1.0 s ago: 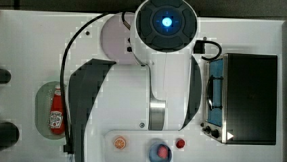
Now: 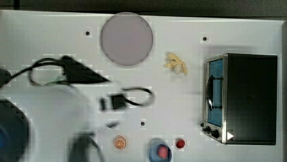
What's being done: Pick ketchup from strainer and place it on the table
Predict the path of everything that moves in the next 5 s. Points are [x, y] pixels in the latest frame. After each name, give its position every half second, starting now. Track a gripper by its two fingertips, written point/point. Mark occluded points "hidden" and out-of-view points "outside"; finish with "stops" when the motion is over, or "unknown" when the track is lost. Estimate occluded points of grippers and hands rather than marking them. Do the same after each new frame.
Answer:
red ketchup bottle: hidden [57, 112] [57, 112] [57, 112] [57, 112] [57, 112] [57, 111] [59, 99] [105, 84] hidden hidden
gripper: [109, 108]/[80, 91] [66, 116]/[41, 112] [46, 109]/[21, 108] [63, 110]/[42, 108] [68, 117]/[49, 115] [65, 115]/[52, 114] [62, 118]/[47, 115] [57, 109]/[39, 105] [104, 85]/[88, 80] [174, 91]/[160, 83] [174, 95]/[161, 88]

